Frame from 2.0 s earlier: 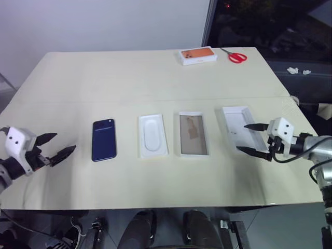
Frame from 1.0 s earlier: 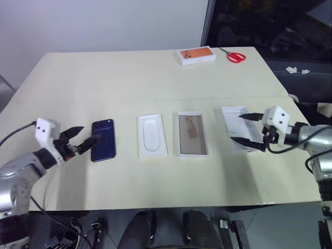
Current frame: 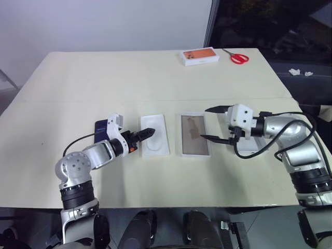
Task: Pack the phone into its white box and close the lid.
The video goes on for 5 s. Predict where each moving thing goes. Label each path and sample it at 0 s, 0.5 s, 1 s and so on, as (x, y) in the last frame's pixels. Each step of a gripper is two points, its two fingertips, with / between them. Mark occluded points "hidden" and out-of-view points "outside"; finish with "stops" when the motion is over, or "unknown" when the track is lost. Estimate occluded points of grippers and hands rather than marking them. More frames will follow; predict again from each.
white insert tray: (155, 135) (160, 133) (144, 121) (148, 118) (153, 119) (162, 131) (159, 131) (164, 136) (164, 137) stops
white box base with brown interior: (193, 134) (197, 135) (197, 135) (187, 132) (171, 129) (166, 135) (159, 136) (164, 136) (163, 136) stops
left gripper: (145, 135)/(155, 130) (149, 141)/(153, 139) (135, 129)/(137, 127) (138, 126)/(140, 124) (143, 126)/(146, 124) (151, 137)/(154, 135) (152, 137)/(161, 134) (149, 130)/(160, 126) (129, 119)/(142, 120) (124, 119)/(138, 124) (124, 120)/(139, 125)
right gripper: (205, 110)/(200, 135) (205, 110)/(200, 135) (191, 135)/(190, 160) (182, 151)/(181, 157) (175, 144)/(173, 152) (191, 135)/(190, 153) (195, 128)/(192, 149) (184, 117)/(181, 138) (170, 135)/(169, 141) (161, 136)/(161, 138) (161, 129)/(160, 131)

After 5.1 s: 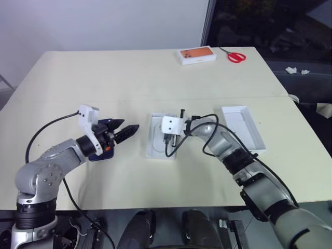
dark blue phone: (104, 140) (104, 140) (104, 140) (104, 140) (104, 140) (106, 140) (112, 140) (115, 139) (118, 140) (116, 139) (135, 124)
left gripper: (125, 120)/(140, 126) (128, 122)/(142, 127) (123, 123)/(137, 127) (98, 129)/(112, 130) (85, 141)/(92, 138) (95, 138)/(102, 134) (105, 137)/(113, 133) (115, 140)/(119, 137) (117, 145)/(119, 143) (118, 143)/(120, 141) (137, 129)/(139, 127)
right gripper: (161, 128)/(160, 130) (160, 126)/(159, 128) (158, 126)/(157, 128) (146, 123)/(145, 125) (120, 134)/(119, 136) (119, 137)/(118, 139) (123, 138)/(123, 140) (126, 136)/(125, 138) (127, 131)/(125, 135) (133, 115)/(127, 131) (179, 120)/(175, 141)

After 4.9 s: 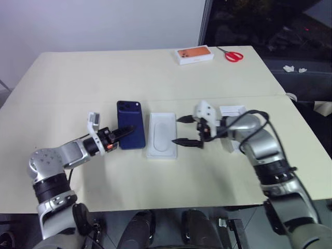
dark blue phone: (131, 125) (154, 120) (143, 122) (131, 123) (129, 123) (129, 123) (128, 119) (131, 128) (148, 134) stops
white insert tray: (161, 136) (163, 135) (164, 135) (165, 134) (165, 134) (163, 134) (145, 136) (146, 137) (149, 136) hidden hidden
white box base with brown interior: (161, 136) (163, 135) (164, 134) (165, 134) (165, 134) (163, 134) (145, 136) (146, 137) stops
left gripper: (133, 130)/(135, 128) (155, 126)/(157, 123) (144, 127)/(146, 125) (133, 128)/(135, 126) (131, 128)/(133, 126) (132, 127)/(134, 125) (131, 124)/(133, 122) (132, 133)/(134, 131) (142, 134)/(150, 128) (130, 134)/(138, 129) (117, 134)/(122, 132)
right gripper: (176, 120)/(172, 141) (190, 121)/(186, 142) (178, 133)/(175, 148) (165, 145)/(164, 155) (162, 149)/(161, 157) (161, 150)/(160, 156) (141, 151)/(140, 159) (154, 141)/(151, 163) (165, 134)/(162, 155) (166, 131)/(164, 146) (168, 128)/(166, 135)

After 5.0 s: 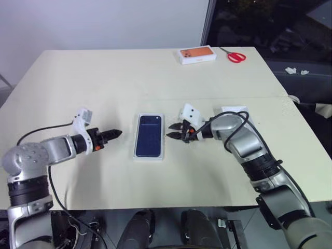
dark blue phone: (149, 136) (165, 136) (183, 135) (187, 135) stops
white box base with brown interior: (149, 137) (165, 137) (183, 136) (187, 136) stops
white box lid with blue phone picture: (244, 129) (251, 132) (254, 134) (247, 131) (246, 130) (246, 130) (245, 130) (239, 128) (193, 117) (155, 120) (159, 126)
left gripper: (117, 134)/(122, 132) (144, 135)/(146, 135) (168, 134)/(169, 136) (169, 135)/(170, 136) (145, 126)/(153, 136) (137, 126)/(147, 143) (133, 126)/(143, 146) (134, 123)/(145, 145) (128, 115)/(141, 133) (121, 108)/(136, 123) (146, 128)/(149, 129)
right gripper: (168, 128)/(166, 135) (182, 131)/(180, 136) (199, 134)/(198, 137) (208, 136)/(207, 137) (220, 120)/(213, 135) (232, 134)/(224, 141) (226, 136)/(217, 139) (226, 134)/(223, 134) (187, 125)/(185, 123) (154, 127)/(151, 125) (158, 128)/(156, 126)

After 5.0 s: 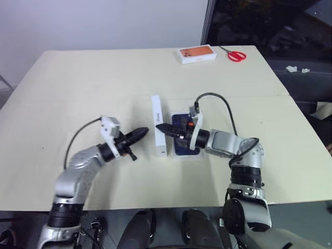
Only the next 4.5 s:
white box lid with blue phone picture: (159, 126) (168, 127) (177, 132) (178, 132) (187, 133) (193, 133) (196, 133) (195, 134) (193, 134) (191, 134)
left gripper: (146, 128)/(149, 129) (162, 125)/(164, 126) (174, 129)/(176, 130) (156, 135)/(158, 136) (168, 137)/(170, 138) (175, 136)/(177, 137) (177, 131)/(179, 132) (172, 126)/(174, 128) (168, 125)/(175, 130) (149, 118)/(162, 130)
right gripper: (158, 128)/(156, 126) (179, 135)/(172, 125) (214, 110)/(200, 119) (206, 112)/(203, 114) (204, 126)/(203, 127) (208, 132)/(207, 133) (212, 129)/(211, 131) (214, 118)/(213, 121) (207, 119)/(204, 125) (203, 115)/(195, 130)

